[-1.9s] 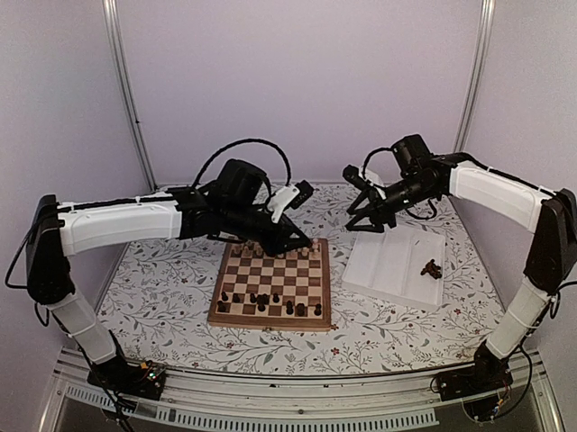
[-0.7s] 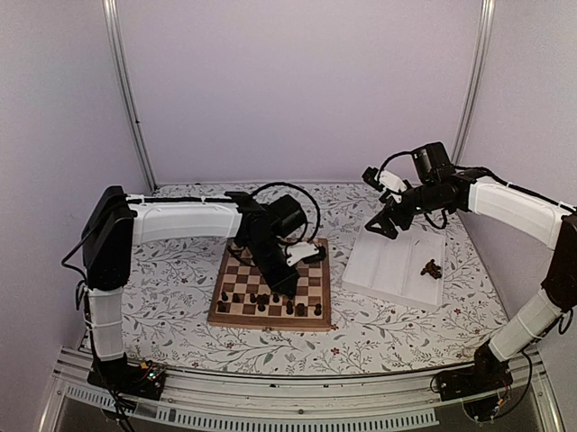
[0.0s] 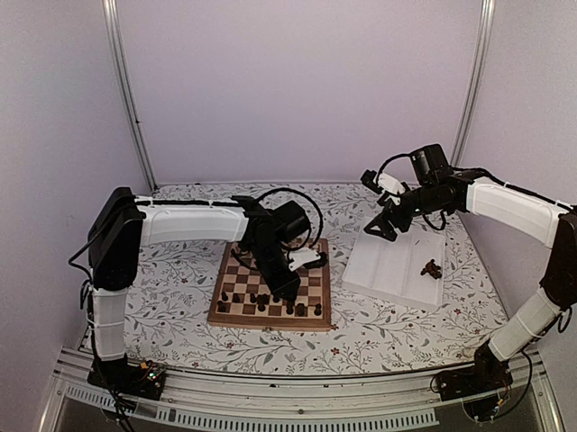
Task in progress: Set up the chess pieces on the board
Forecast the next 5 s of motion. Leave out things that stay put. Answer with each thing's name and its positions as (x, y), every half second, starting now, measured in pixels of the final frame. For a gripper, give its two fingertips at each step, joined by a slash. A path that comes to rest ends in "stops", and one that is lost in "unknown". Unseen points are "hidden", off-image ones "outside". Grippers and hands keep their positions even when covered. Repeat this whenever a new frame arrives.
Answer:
dark chess bishop: (432, 269) (432, 269) (432, 269) (432, 270) (430, 271) (427, 274) (422, 278) (421, 279) (421, 279) (421, 279) (427, 281)
dark chess knight: (429, 266) (429, 266) (429, 266) (428, 267) (424, 266) (418, 265) (416, 272) (416, 274) (416, 274) (416, 273) (412, 269)
dark chess pawn: (436, 269) (436, 269) (436, 269) (436, 269) hidden hidden (427, 278) (427, 278) (427, 278) (427, 278) hidden
dark chess pawn: (425, 271) (425, 271) (425, 271) (425, 271) (425, 272) (422, 275) (414, 282) stops
dark chess pawn: (436, 274) (436, 274) (436, 274) (436, 276) (434, 277) (430, 277) (425, 283) (424, 283) stops
robot's left gripper: (290, 296)/(293, 301) (293, 284)/(297, 292) (312, 229)/(318, 240) (312, 243)/(319, 254) (318, 248)/(325, 261) (317, 248)/(324, 260) (318, 249)/(325, 262) stops
robot's right gripper: (366, 230)/(379, 204) (369, 225)/(385, 200) (416, 205)/(427, 191) (433, 265)/(439, 254) (432, 279)/(439, 269) (419, 278)/(421, 276) (420, 258)/(423, 253) (421, 273)/(424, 268) (420, 277)/(425, 272) (419, 278)/(425, 274) (426, 276)/(434, 270)

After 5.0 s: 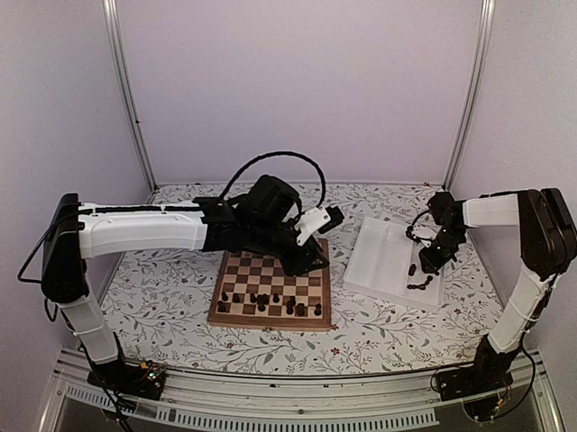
dark chess bishop: (427, 281) (432, 285) (422, 262) (414, 256) (409, 263) (410, 263) (411, 264) (409, 269) (397, 257) (329, 246) (262, 290)
dark chess pawn: hidden (437, 283) (426, 271) (421, 268) (419, 273) (419, 273) hidden hidden hidden hidden hidden
robot's left gripper: (321, 253)/(327, 265) (323, 252)/(330, 264) (366, 237)/(375, 243) (392, 251)/(400, 253) (402, 254)/(407, 255) (406, 258)/(408, 258) (406, 259)/(407, 260) (402, 264)/(403, 264) (393, 246)/(394, 247) (321, 240)/(323, 242) (265, 283)/(267, 286)
robot's right gripper: (427, 276)/(433, 270) (428, 278)/(431, 276) (423, 262)/(425, 259) (414, 262)/(415, 259) (409, 266)/(410, 263) (409, 267)/(410, 262) (412, 275)/(416, 266) (416, 280)/(418, 276) (426, 280)/(428, 277) (425, 270)/(428, 267) (423, 271)/(425, 269)

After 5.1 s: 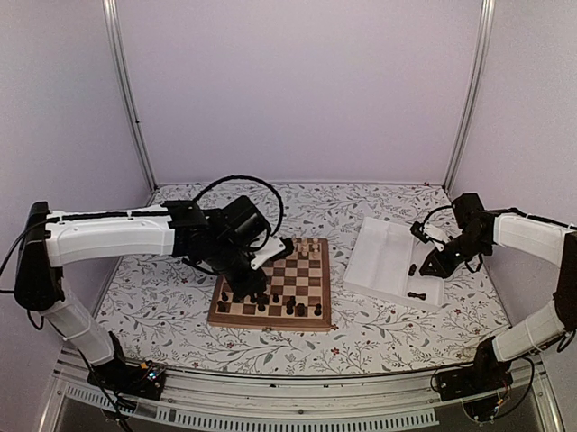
dark chess bishop: (253, 296) (265, 306) (273, 308) stops
dark chess knight: (412, 269) (412, 269) (412, 269) (412, 269) (412, 269) (412, 269) (412, 269) (412, 269) (412, 269) (413, 264) (395, 245)
robot's left gripper: (261, 287)/(263, 290) (268, 299)/(270, 302) (275, 301)/(277, 304) (276, 303)/(278, 307) (274, 300)/(278, 308) (282, 270)/(290, 283) (322, 222)/(334, 235) (349, 224)/(360, 234) (345, 227)/(356, 238) (345, 228)/(355, 239) (302, 195)/(315, 206)
robot's right gripper: (423, 271)/(425, 268) (422, 271)/(424, 269) (421, 273)/(423, 271) (421, 274)/(423, 272) (421, 275)/(423, 272) (421, 274)/(424, 272) (418, 250)/(420, 248) (424, 266)/(428, 262) (418, 272)/(423, 268) (413, 266)/(415, 264) (414, 233)/(415, 232)

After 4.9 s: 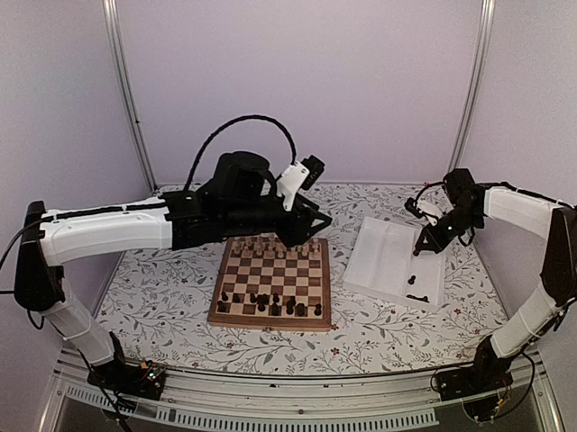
dark chess knight: (417, 250) (312, 226) (275, 261) (238, 295) (234, 304) stops
robot's left gripper: (316, 208)/(328, 220) (203, 178)/(219, 183) (184, 167)/(200, 172) (186, 167)/(203, 173) (187, 168)/(203, 173) (188, 168)/(204, 173) (188, 168)/(204, 173) (188, 168)/(205, 174) (191, 171)/(207, 177) stops
robot's right gripper: (417, 246)/(418, 245) (316, 220)/(316, 218) (232, 291)/(231, 289) (233, 298)/(233, 296) (235, 303)/(235, 301) (235, 306)/(235, 300) (236, 303)/(236, 294) (283, 290)/(284, 279) (282, 308)/(281, 297) (272, 310)/(272, 302) (275, 311)/(275, 308)

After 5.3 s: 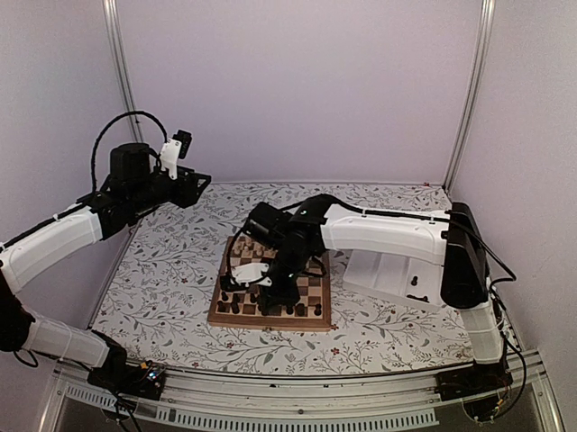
dark chess bishop: (265, 308) (242, 297) (246, 306) stops
dark chess pawn: (414, 281) (414, 281) hidden hidden hidden (414, 281) (414, 281) (414, 281) (416, 279) (421, 277) (426, 271)
robot's left gripper: (194, 173)/(210, 179) (194, 173)/(211, 180) (195, 173)/(211, 180) (195, 173)/(212, 180) (196, 174)/(213, 180) (243, 180)/(257, 192) (311, 209)/(325, 221) (311, 200)/(326, 212) (311, 204)/(326, 216) stops
robot's right gripper: (264, 310)/(264, 307) (241, 302)/(241, 299) (245, 306)/(245, 303) (248, 310)/(247, 303) (244, 301)/(243, 289) (345, 243)/(348, 232) (412, 268)/(417, 262) (412, 283)/(419, 277) (411, 281)/(418, 274) (421, 278)/(429, 271) (428, 272)/(435, 266)

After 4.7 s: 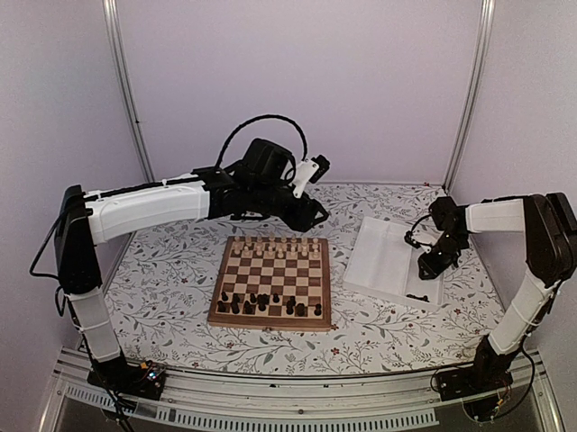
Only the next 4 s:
white plastic tray: (395, 263) (396, 261) (396, 261) (397, 263) (401, 265) (405, 268) stops
dark chess pawn: (424, 275) (427, 268) (427, 268) (426, 268) (430, 270) (434, 274) stops
dark chess pawn: (412, 296) (413, 295) (413, 295) (414, 296) (419, 298) (422, 303) stops
dark chess pawn: (424, 299) (425, 297) (425, 297) (426, 299) (430, 301) (433, 306) stops
robot's left gripper: (312, 206)/(327, 217) (311, 207)/(326, 219) (311, 214)/(326, 226) (313, 217)/(327, 229) (313, 218)/(327, 231) (313, 219)/(327, 232) (314, 221)/(328, 234) (315, 222)/(328, 235) (314, 227)/(328, 239)
robot's right gripper: (423, 277)/(430, 272) (425, 268)/(433, 262) (416, 263)/(425, 258) (421, 267)/(433, 262) (425, 269)/(437, 263) (430, 274)/(437, 270) (434, 281)/(443, 275) (426, 273)/(435, 269) (432, 278)/(441, 273)

